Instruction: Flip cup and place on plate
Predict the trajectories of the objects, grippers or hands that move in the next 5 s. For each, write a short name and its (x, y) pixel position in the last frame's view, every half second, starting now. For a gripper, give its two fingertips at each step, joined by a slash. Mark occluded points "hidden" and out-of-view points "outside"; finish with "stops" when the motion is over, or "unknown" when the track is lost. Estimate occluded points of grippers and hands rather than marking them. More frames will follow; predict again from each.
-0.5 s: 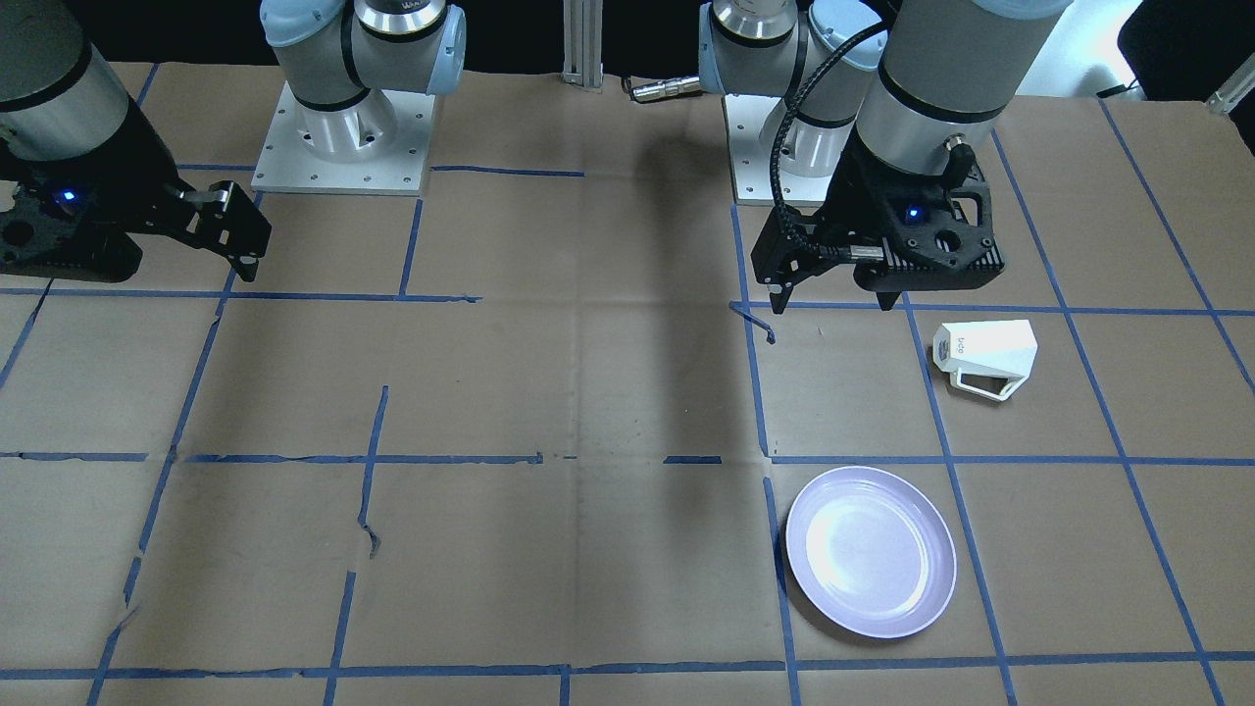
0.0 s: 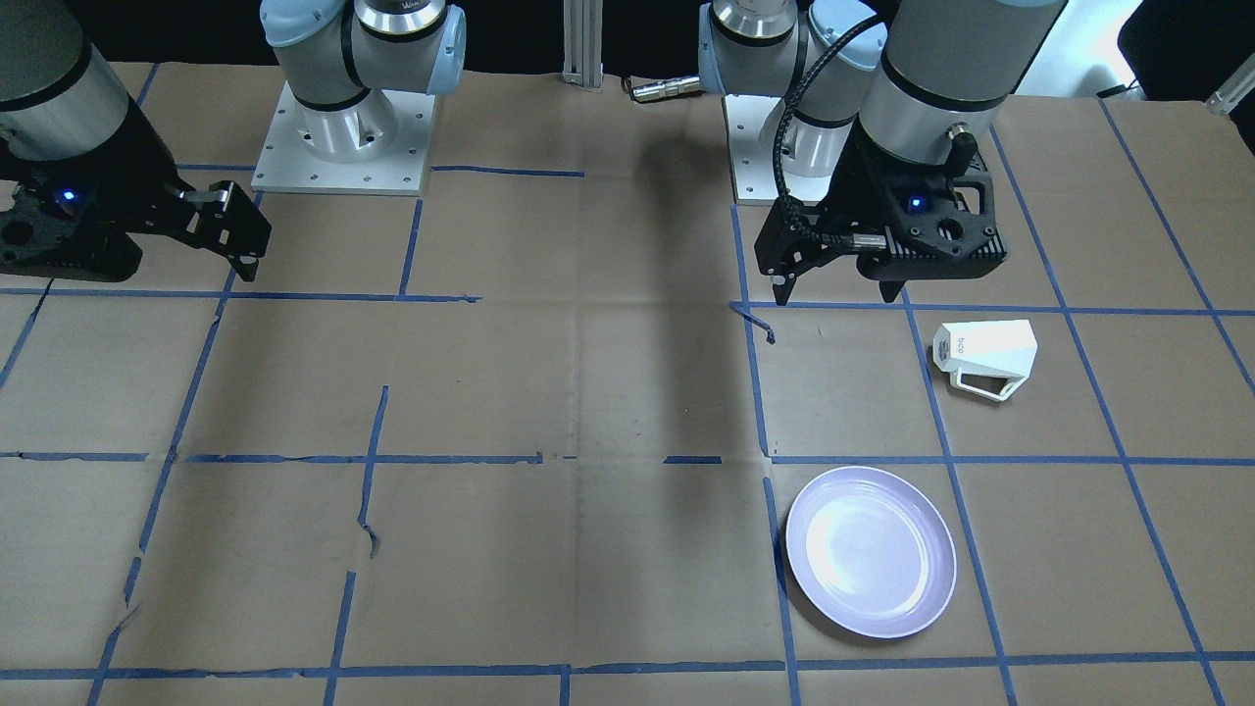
white faceted cup with handle: (984, 353) (984, 353) (984, 353) (984, 353) (984, 353) (984, 353) (984, 353) (984, 353) (984, 353) (992, 347) (1026, 320)
robot's left gripper: (880, 297)/(784, 300) (979, 284)/(885, 286) (1156, 255)/(1067, 250) (1227, 240)/(1148, 231) (1173, 289)/(1127, 265) (1094, 323)/(1078, 288) (1040, 347)/(1039, 309) (1013, 351)/(1025, 311) (1007, 348)/(1020, 315) (1009, 334)/(1010, 332) (1040, 311)/(1040, 309)

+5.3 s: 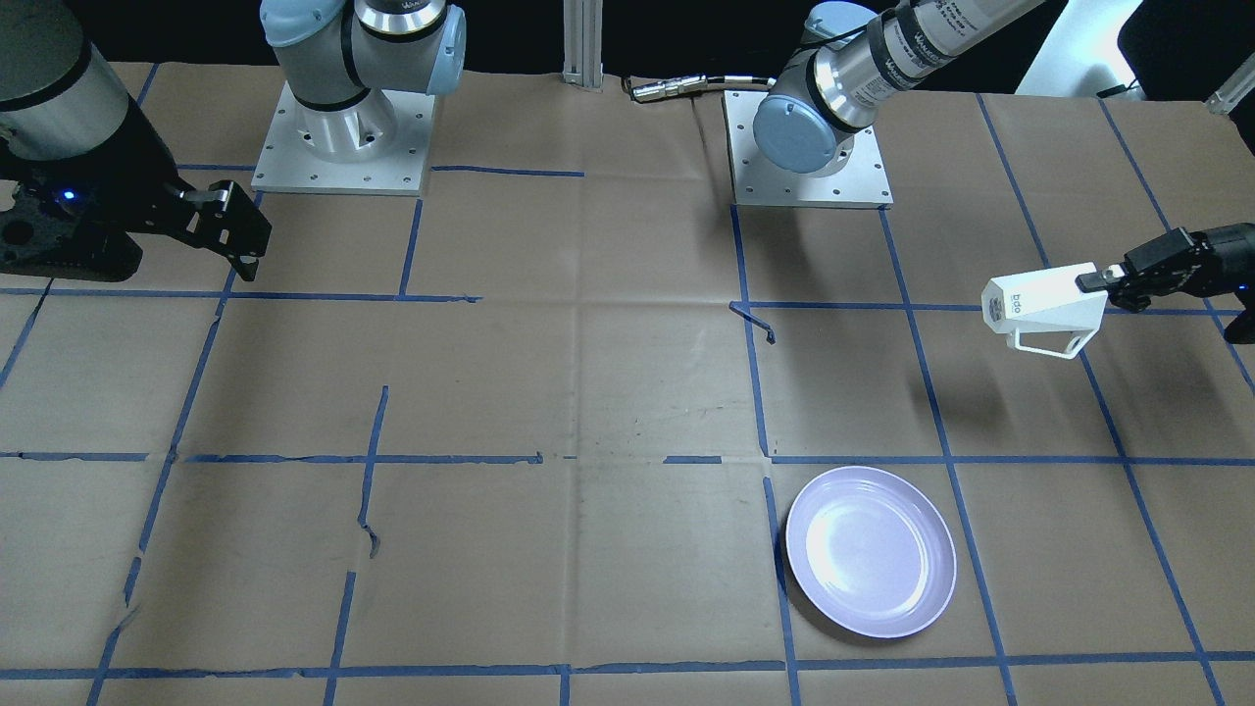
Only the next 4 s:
white faceted cup with handle: (1043, 306) (996, 359) (949, 413) (933, 469) (912, 515) (882, 533) stops
robot's left gripper: (1074, 288)/(1075, 286) (1064, 281)/(1065, 280) (959, 361)/(957, 360) (913, 472)/(909, 472) (897, 520)/(893, 520) (861, 535)/(858, 534) (861, 536)/(848, 533) (916, 503)/(846, 491) (921, 374)/(826, 372)

